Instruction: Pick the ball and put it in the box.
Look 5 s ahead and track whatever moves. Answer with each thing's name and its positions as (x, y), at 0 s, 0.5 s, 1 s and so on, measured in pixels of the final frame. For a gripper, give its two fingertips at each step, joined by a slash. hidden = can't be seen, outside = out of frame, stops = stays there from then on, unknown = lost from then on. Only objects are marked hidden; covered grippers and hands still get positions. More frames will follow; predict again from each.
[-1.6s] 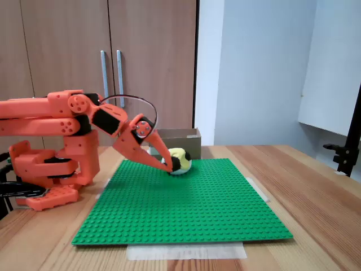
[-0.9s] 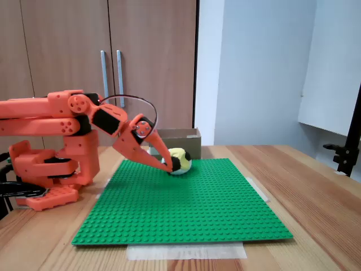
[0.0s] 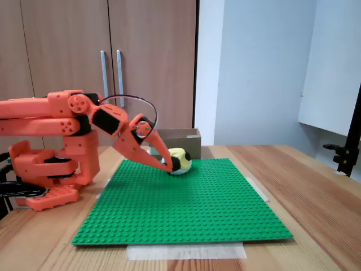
gripper: (167, 184)/(167, 184) (167, 184)/(167, 184) (167, 184)/(167, 184) (167, 184)/(167, 184) (167, 184)/(167, 184) (167, 184)/(167, 184) (168, 175)/(168, 175) (172, 162)/(172, 162) (176, 149)/(176, 149) (176, 139)/(176, 139) (173, 143)/(178, 142)

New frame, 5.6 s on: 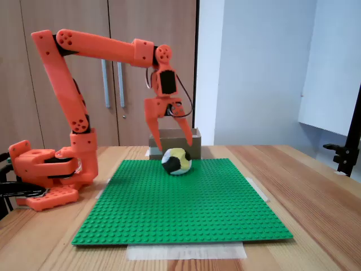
yellow, black and white ball: (177, 161) (177, 161) (177, 162) (177, 161) (175, 159) (177, 146) (182, 124) (177, 111) (174, 112) (174, 115) (175, 121)
gripper: (165, 151)/(189, 148) (166, 158)/(188, 155) (170, 162)/(188, 158) (173, 162)/(189, 157) (171, 161)/(175, 159) (175, 148)/(176, 147) (186, 122)/(187, 121) (177, 109)/(178, 108) (174, 109)/(175, 108) (173, 113)/(174, 112) (175, 116)/(176, 115)

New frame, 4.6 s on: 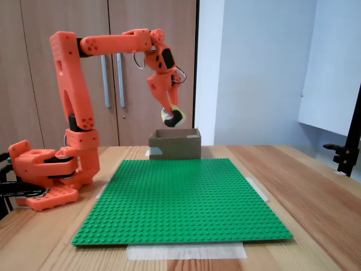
yellow, black and white ball: (173, 116) (176, 123) (175, 126) (173, 129) (172, 137) (172, 143) stops
gripper: (173, 113)/(174, 112) (176, 119)/(176, 119) (174, 127)/(175, 126) (173, 126)/(173, 126) (172, 130)/(173, 130) (174, 129)/(181, 124) (188, 106)/(188, 105) (196, 102)/(196, 102) (182, 130)/(182, 130) (172, 160)/(172, 160) (166, 182)/(166, 182)

